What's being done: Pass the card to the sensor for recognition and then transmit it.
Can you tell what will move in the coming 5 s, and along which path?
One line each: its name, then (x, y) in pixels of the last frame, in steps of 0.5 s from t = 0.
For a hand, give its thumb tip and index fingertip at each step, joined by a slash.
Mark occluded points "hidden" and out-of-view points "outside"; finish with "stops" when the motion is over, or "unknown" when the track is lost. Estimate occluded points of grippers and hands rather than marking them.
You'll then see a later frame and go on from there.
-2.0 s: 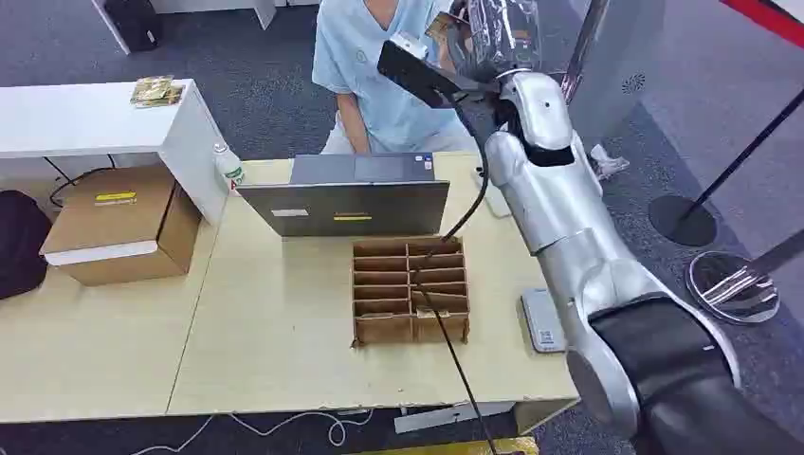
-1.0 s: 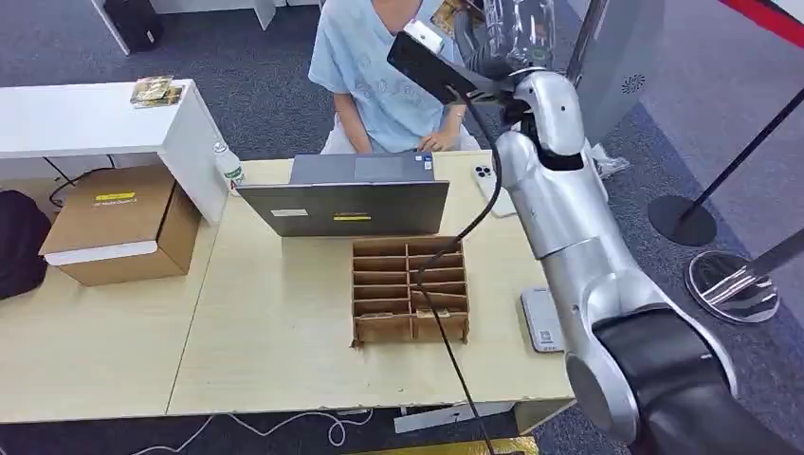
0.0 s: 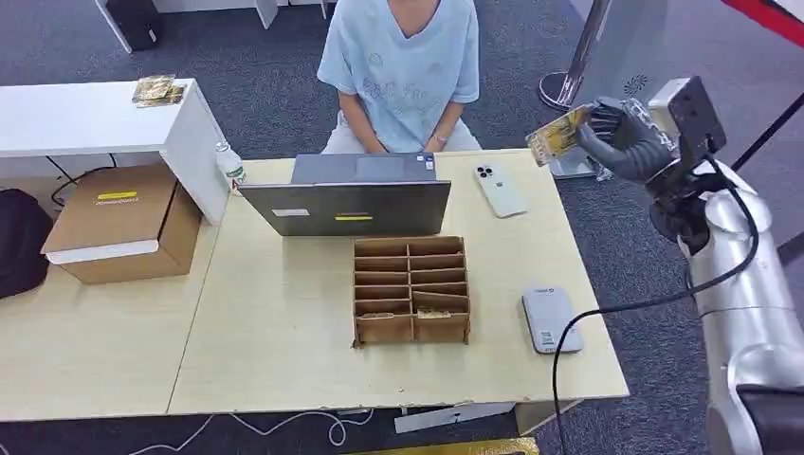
yellow printed card: (558, 134) (578, 217) (574, 256) (572, 284) (579, 305) (577, 310) (573, 316) (569, 318) (564, 317) (559, 315) (553, 313)
five-fingered robot hand: (580, 128)/(584, 114) (599, 210)/(603, 197) (593, 249)/(596, 237) (589, 278)/(591, 266) (595, 299)/(598, 286) (592, 305)/(595, 291) (588, 310)/(591, 296) (584, 311)/(586, 297) (579, 310)/(580, 296) (575, 308)/(575, 295) (569, 306)/(569, 293)

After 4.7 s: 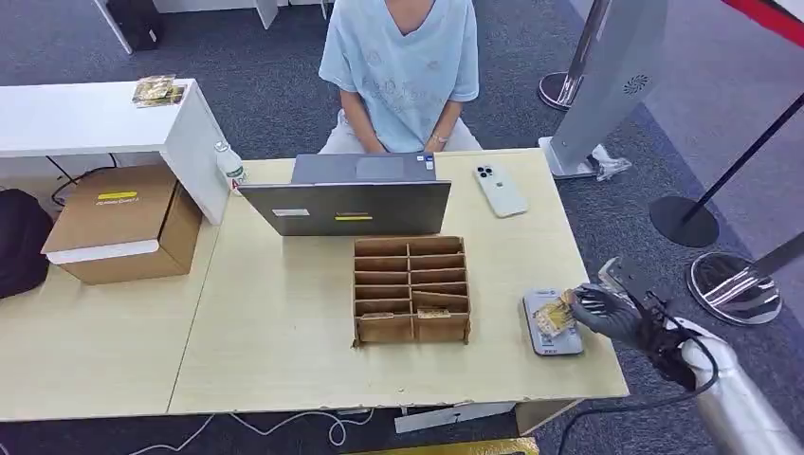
yellow printed card: (557, 314) (550, 312) (544, 309) (538, 307) (547, 272) (541, 195) (497, 102) (424, 66) (410, 72) (414, 80) (419, 81)
five-fingered robot hand: (573, 308)/(573, 294) (566, 305)/(567, 292) (559, 303)/(560, 289) (553, 300)/(554, 288) (563, 267)/(568, 254) (561, 194)/(565, 180) (509, 106)/(511, 91) (428, 69)/(424, 52) (415, 67)/(407, 48) (421, 69)/(413, 50) (425, 71)/(414, 41)

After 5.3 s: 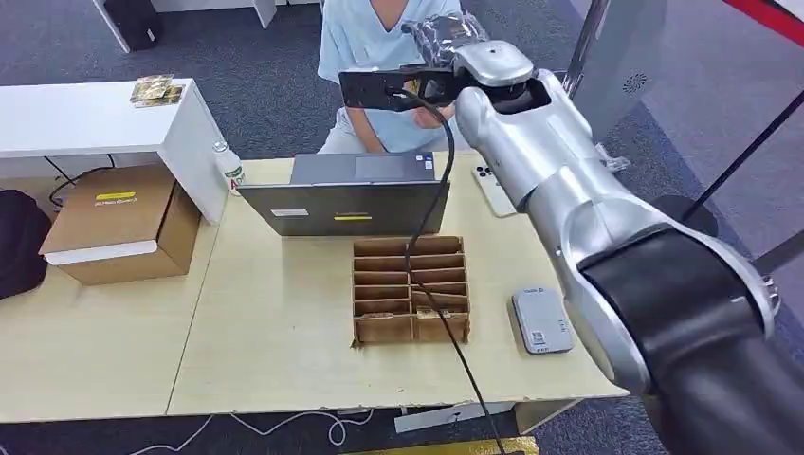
yellow printed card: (417, 83) (417, 76) (416, 60) hidden hidden hidden hidden hidden hidden hidden hidden
five-fingered robot hand: (425, 73)/(406, 28) (445, 64)/(429, 4) (491, 52)/(495, 0) (541, 108)/(572, 0) (579, 201)/(614, 126) (559, 282)/(612, 210) (544, 311)/(607, 241) (533, 305)/(599, 235) (521, 325)/(571, 255) (475, 349)/(498, 269) (459, 362)/(471, 279)
human hand on the right: (420, 94)/(412, 99) (418, 89)/(409, 93) (410, 75)/(398, 78) outside outside outside outside outside outside outside outside

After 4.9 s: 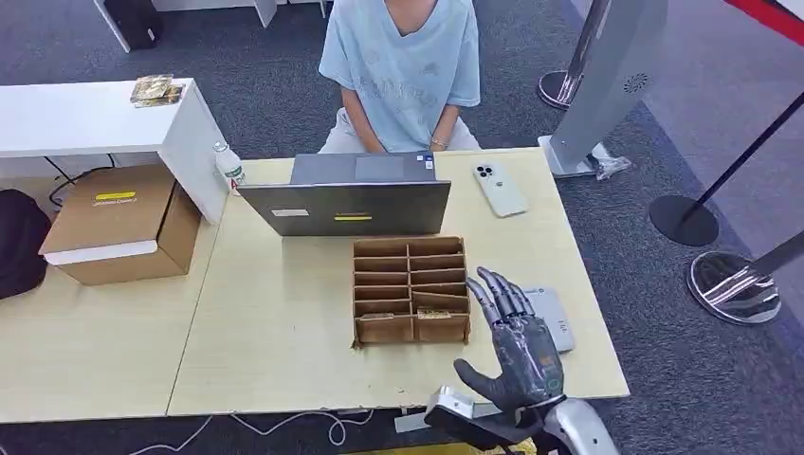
five-fingered robot hand: (457, 363)/(470, 280) (464, 357)/(474, 275) (531, 370)/(564, 289) (504, 363)/(526, 283) (476, 356)/(489, 277) (452, 351)/(456, 276) (445, 351)/(441, 290) (431, 350)/(424, 293) (427, 348)/(418, 294) (428, 344)/(420, 293) (430, 341)/(423, 293)

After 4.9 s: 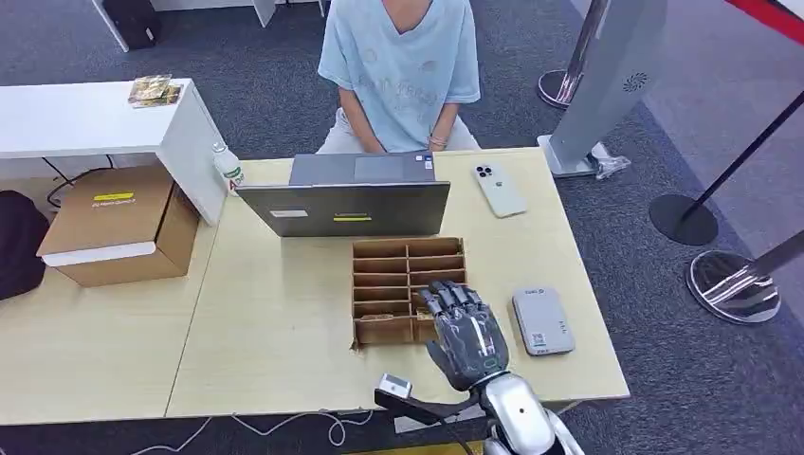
five-fingered robot hand: (430, 342)/(422, 293) (433, 339)/(426, 295) (435, 336)/(430, 296) (443, 332)/(438, 295) (448, 331)/(442, 294) (445, 331)/(440, 295) (445, 323)/(441, 307) (445, 323)/(441, 309) (447, 319)/(443, 305) (451, 317)/(445, 305) (455, 316)/(447, 305)

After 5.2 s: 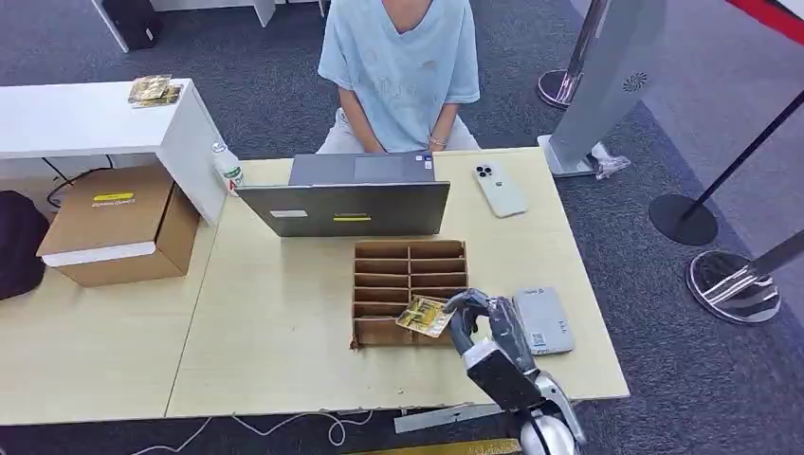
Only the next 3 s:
yellow printed card: (426, 317) (440, 294) (452, 185) (430, 112) hidden hidden hidden
five-fingered robot hand: (456, 317)/(448, 305) (479, 299)/(469, 288) (486, 202)/(482, 186) (455, 114)/(448, 103) (435, 76)/(430, 62) (437, 82)/(438, 65) (442, 94)/(458, 61)

